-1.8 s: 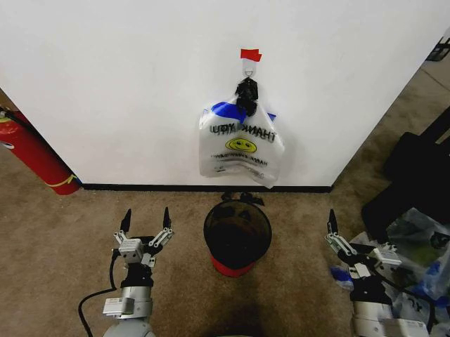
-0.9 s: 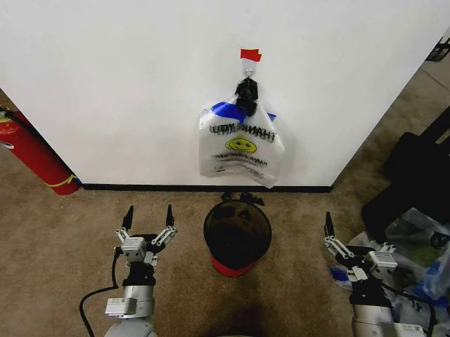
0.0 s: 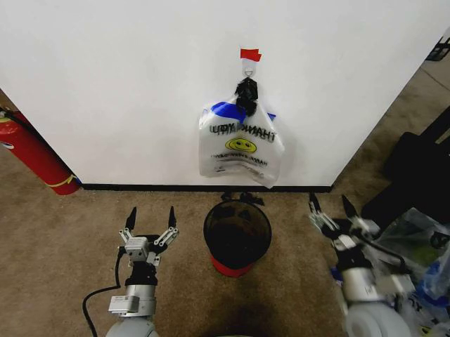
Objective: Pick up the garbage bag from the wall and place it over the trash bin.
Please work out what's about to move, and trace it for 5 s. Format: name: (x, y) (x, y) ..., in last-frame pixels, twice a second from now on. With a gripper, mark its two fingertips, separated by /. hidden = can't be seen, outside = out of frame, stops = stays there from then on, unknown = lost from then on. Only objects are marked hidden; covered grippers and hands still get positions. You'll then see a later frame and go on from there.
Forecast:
translucent plastic bag with blue handles: (241, 143) (241, 143) (241, 143) (241, 143) (241, 143) (241, 143) (241, 143) (244, 143) (249, 146) (256, 149) (263, 153)
robot's left gripper: (136, 208)/(171, 207) (136, 213)/(170, 212) (127, 217)/(162, 215) (121, 219)/(157, 216) (122, 219)/(157, 217) (123, 220)/(159, 218) (123, 221)/(159, 219) (122, 221)/(159, 219) (125, 222)/(161, 220) (129, 222)/(165, 220) (133, 219)/(169, 219)
robot's right gripper: (348, 204)/(318, 201) (300, 154)/(281, 150) (269, 132)/(255, 124) (255, 115)/(241, 105) (249, 108)/(240, 101) (250, 105)/(248, 104) (251, 105)/(251, 105) (254, 113)/(254, 113) (258, 142)/(257, 141) (268, 175)/(268, 175) (279, 198)/(279, 198)

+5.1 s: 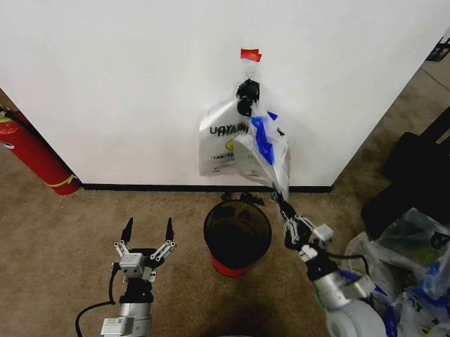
translucent plastic bag with blue handles: (264, 153) (269, 167) (273, 173) (273, 171) (261, 160) (263, 158) (263, 154) (263, 153) (262, 153) (261, 155) (258, 160)
robot's left gripper: (133, 219)/(169, 219) (136, 219)/(171, 219) (138, 220)/(173, 220) (142, 220)/(176, 221) (184, 204)/(218, 208) (235, 189)/(260, 188) (259, 183)/(278, 180) (260, 178)/(280, 173) (265, 176)/(273, 174) (266, 168)/(266, 168) (240, 160)/(240, 160)
robot's right gripper: (282, 202)/(281, 202) (290, 230)/(290, 230) (291, 248)/(291, 248) (293, 249)/(293, 250) (291, 212)/(290, 212) (293, 206)/(293, 206) (294, 200)/(294, 200) (290, 199)/(290, 199) (291, 199)/(291, 199) (292, 199)/(292, 199) (303, 201)/(303, 201)

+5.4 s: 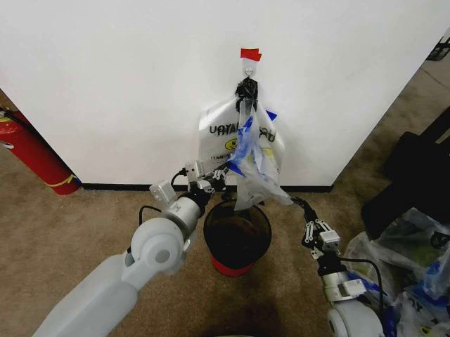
translucent plastic bag with blue handles: (256, 164) (239, 154) (246, 153) (254, 153) (258, 152) (257, 151) (258, 150) (264, 150) (267, 147) stops
robot's left gripper: (229, 163)/(229, 163) (233, 165)/(233, 165) (246, 171)/(246, 171) (281, 193)/(281, 193) (287, 188)/(287, 188) (284, 185)/(284, 185) (273, 178)/(288, 185) (243, 158)/(275, 167) (254, 148)/(282, 149) (259, 144)/(273, 144) (266, 150)/(283, 149)
robot's right gripper: (306, 205)/(306, 206) (314, 203)/(300, 209) (327, 170)/(301, 171) (300, 151)/(273, 156) (279, 144)/(259, 150) (275, 143)/(268, 144) (279, 141)/(278, 141) (294, 136)/(294, 135) (295, 138)/(295, 138) (297, 133)/(297, 133) (297, 134)/(297, 134)

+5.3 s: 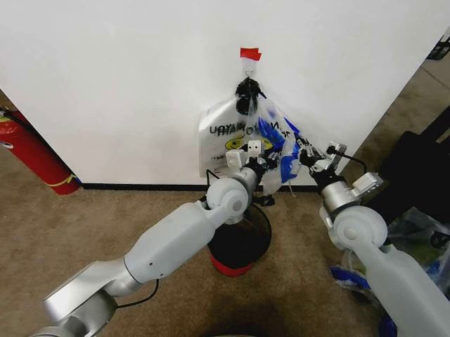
translucent plastic bag with blue handles: (271, 147) (272, 147) (267, 151) (252, 161) (253, 164) (245, 172) (239, 181) (239, 191) (238, 201) (235, 203) (231, 201)
robot's left gripper: (273, 149)/(281, 149) (271, 145)/(271, 145) (240, 142)/(240, 142) (204, 155)/(204, 155) (202, 149)/(202, 149) (199, 157)/(199, 157) (185, 184)/(186, 184) (182, 170)/(182, 170) (202, 198)/(202, 198) (196, 194)/(196, 194) (178, 179)/(178, 179)
robot's right gripper: (297, 133)/(297, 133) (299, 135)/(299, 135) (298, 141)/(297, 141) (299, 155)/(299, 155) (300, 147)/(300, 147) (298, 158)/(298, 158) (276, 169)/(276, 169) (275, 169)/(275, 169) (266, 191)/(265, 191) (260, 191)/(260, 191) (264, 187)/(264, 187)

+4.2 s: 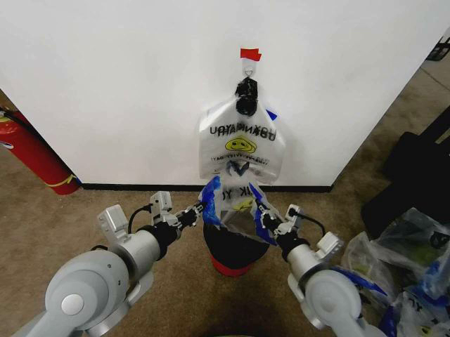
translucent plastic bag with blue handles: (238, 205) (233, 202) (229, 198) (234, 186) (247, 188) (259, 226) (256, 227) (247, 221) (241, 224) (239, 233) (236, 245)
robot's left gripper: (205, 203)/(205, 203) (191, 188)/(192, 188) (170, 173)/(170, 173) (165, 155)/(165, 155) (159, 155)/(159, 155) (192, 200)/(192, 200) (219, 198)/(219, 198) (208, 192)/(208, 192) (192, 203)/(192, 203) (182, 221)/(182, 221) (174, 241)/(174, 241)
robot's right gripper: (259, 200)/(259, 200) (262, 182)/(262, 182) (261, 192)/(261, 192) (285, 180)/(285, 180) (307, 173)/(307, 173) (301, 208)/(301, 208) (285, 202)/(284, 202) (279, 198)/(279, 197) (276, 222)/(276, 222) (281, 233)/(281, 233) (279, 240)/(279, 240)

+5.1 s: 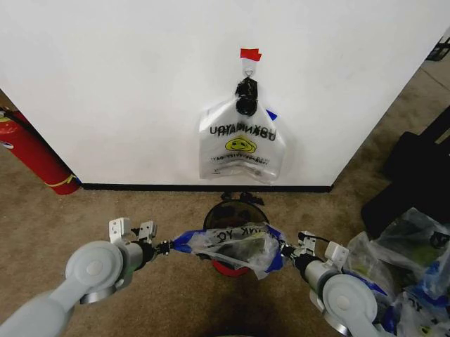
robot's left gripper: (174, 244)/(174, 244) (180, 249)/(180, 249) (179, 258)/(179, 258) (181, 248)/(181, 248) (171, 239)/(180, 238) (155, 240)/(180, 238) (167, 237)/(197, 236) (186, 199)/(213, 211) (200, 194)/(222, 205) (216, 199)/(234, 211) (227, 199)/(236, 205)
robot's right gripper: (279, 240)/(279, 240) (274, 233)/(274, 233) (274, 241)/(274, 241) (279, 237)/(279, 237) (286, 228)/(284, 228) (294, 224)/(280, 226) (293, 217)/(270, 228) (342, 209)/(308, 210) (379, 219)/(335, 214) (382, 219)/(338, 214) (377, 219)/(335, 214)

